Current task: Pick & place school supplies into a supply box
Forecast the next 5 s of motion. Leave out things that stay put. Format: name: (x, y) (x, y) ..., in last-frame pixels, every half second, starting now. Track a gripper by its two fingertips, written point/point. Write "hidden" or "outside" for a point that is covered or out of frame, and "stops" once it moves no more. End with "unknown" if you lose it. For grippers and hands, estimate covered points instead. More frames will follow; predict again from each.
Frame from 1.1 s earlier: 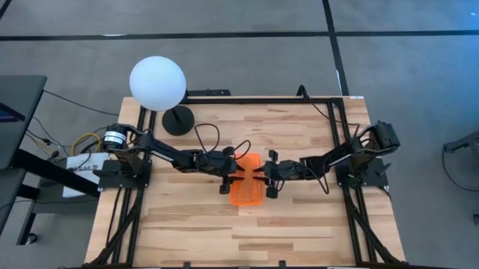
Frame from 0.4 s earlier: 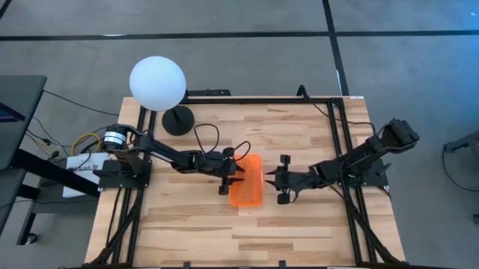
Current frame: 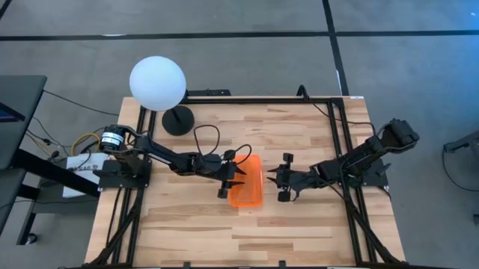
robot's left gripper: (247, 174)/(246, 182) (230, 149)/(231, 158) (197, 148)/(198, 156) (191, 146)/(193, 154) (191, 145)/(193, 153) (184, 148)/(185, 156) (185, 150)/(186, 158) stops
robot's right gripper: (267, 177)/(267, 172) (270, 167)/(271, 162) (283, 163)/(284, 157) (289, 159)/(289, 153) (289, 158)/(289, 152) (296, 153)/(296, 148) (299, 157)/(299, 151) stops

